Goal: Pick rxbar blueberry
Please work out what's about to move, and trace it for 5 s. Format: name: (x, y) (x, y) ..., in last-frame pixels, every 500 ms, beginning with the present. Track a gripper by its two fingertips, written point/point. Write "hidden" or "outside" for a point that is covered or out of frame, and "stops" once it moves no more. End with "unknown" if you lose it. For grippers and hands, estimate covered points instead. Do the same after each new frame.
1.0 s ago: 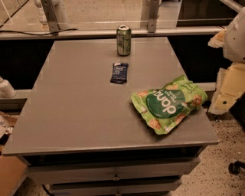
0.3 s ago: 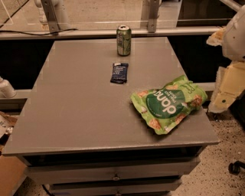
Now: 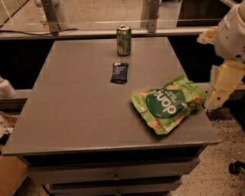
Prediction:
robot gripper: (198, 41)/(209, 108) (178, 39)/(200, 102) (160, 37)/(190, 94) (160, 36)/(191, 94) (152, 37)/(187, 88) (139, 39)/(180, 80) (127, 41)/(173, 72) (118, 46)/(164, 72) (109, 51)/(155, 72) (106, 53)/(151, 72) (105, 52)/(150, 72)

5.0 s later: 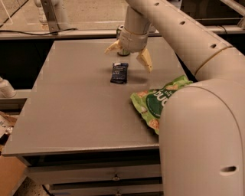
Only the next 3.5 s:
dark blue rxbar blueberry bar: (120, 73) (120, 73) (120, 73) (121, 74) (123, 77) (126, 79) (119, 76) (112, 72)
robot gripper: (105, 52)/(150, 72) (106, 56)/(150, 75) (107, 64)/(150, 79) (110, 69)/(148, 81) (116, 70)/(144, 79) (122, 71)/(140, 77) (118, 67)/(132, 73) (112, 64)/(126, 70)

